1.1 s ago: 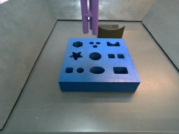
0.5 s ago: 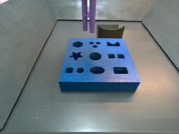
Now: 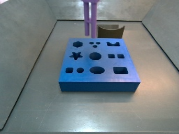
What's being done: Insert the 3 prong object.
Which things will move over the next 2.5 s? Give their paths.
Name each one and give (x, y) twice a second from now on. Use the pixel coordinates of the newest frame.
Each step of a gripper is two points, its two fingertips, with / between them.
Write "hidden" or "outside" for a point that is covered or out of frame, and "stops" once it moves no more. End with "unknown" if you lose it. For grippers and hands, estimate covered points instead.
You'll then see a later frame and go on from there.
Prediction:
purple three-prong peg: (91, 10) (95, 15) (99, 20) (96, 22) (95, 24) (94, 28)
robot gripper: outside outside (90, 7)/(105, 12) (88, 10)/(102, 15) (87, 11)/(101, 17) (86, 16)/(99, 22)

